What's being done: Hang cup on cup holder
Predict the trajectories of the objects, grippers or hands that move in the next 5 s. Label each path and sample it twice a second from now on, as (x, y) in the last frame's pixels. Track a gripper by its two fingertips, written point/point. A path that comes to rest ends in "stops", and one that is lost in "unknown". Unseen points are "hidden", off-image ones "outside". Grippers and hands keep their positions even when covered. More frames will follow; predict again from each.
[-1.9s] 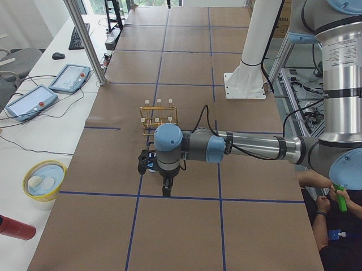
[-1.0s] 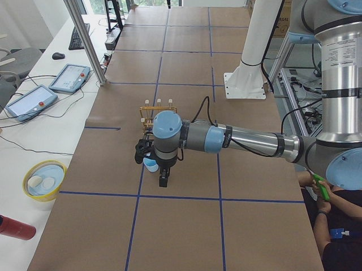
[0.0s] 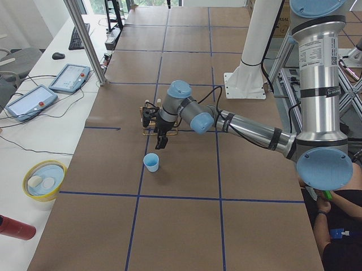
robot's left gripper: (156, 149)/(155, 134) (162, 155)/(158, 141) (161, 163)/(156, 148) (159, 165)/(154, 151) (155, 166)/(150, 152) (152, 168)/(147, 154) (151, 169)/(146, 156) (151, 172)/(146, 159) (152, 172)/(146, 158) (152, 172)/(147, 159) (150, 175)/(144, 162)

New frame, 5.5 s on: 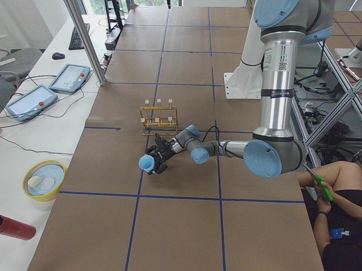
light blue cup: (147, 164) (147, 163) (149, 162) (151, 155) (151, 141) (153, 131) (155, 124) (159, 114) (162, 107) (165, 109) (167, 110)
robot's left gripper: (148, 174)/(142, 161) (148, 173)/(143, 161) (148, 172)/(144, 162) (152, 167)/(148, 156) (149, 148)/(146, 136) (150, 132)/(146, 121) (154, 122)/(148, 115) (161, 109)/(152, 109) (160, 102)/(152, 107) (163, 103)/(156, 112) (165, 107)/(161, 116)

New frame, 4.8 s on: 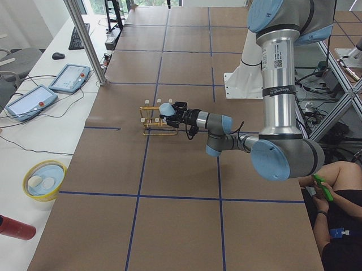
light blue cup: (167, 110) (168, 109) (168, 109) (168, 110) (168, 111) (168, 120) (168, 122) (169, 122) hidden hidden hidden
robot's left gripper: (165, 106)/(160, 115) (166, 105)/(162, 115) (165, 104)/(161, 113) (165, 106)/(161, 115) (165, 106)/(161, 115) (167, 104)/(162, 117) (171, 100)/(164, 112) (172, 104)/(162, 107) (163, 113)/(152, 105) (150, 131)/(138, 117) (148, 150)/(138, 134)

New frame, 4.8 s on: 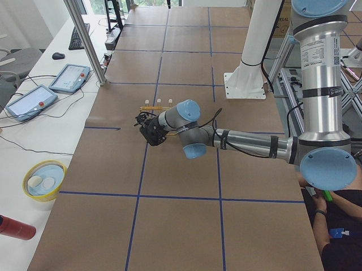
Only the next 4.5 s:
robot's left gripper: (147, 142)/(136, 127) (150, 162)/(142, 145) (155, 186)/(152, 166) (159, 199)/(162, 179) (161, 203)/(166, 182) (163, 201)/(169, 181) stops

